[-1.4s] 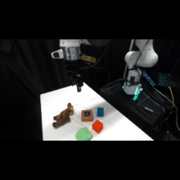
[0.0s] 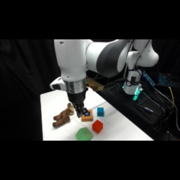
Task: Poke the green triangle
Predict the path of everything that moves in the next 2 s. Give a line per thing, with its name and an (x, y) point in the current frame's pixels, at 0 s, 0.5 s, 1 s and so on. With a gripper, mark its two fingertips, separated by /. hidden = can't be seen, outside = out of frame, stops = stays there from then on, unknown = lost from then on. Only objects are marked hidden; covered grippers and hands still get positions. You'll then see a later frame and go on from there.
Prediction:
black robot gripper: (86, 113)/(79, 117) (86, 127)/(82, 128) (84, 136)/(83, 135) (84, 137)/(83, 136) (83, 128)/(82, 127)

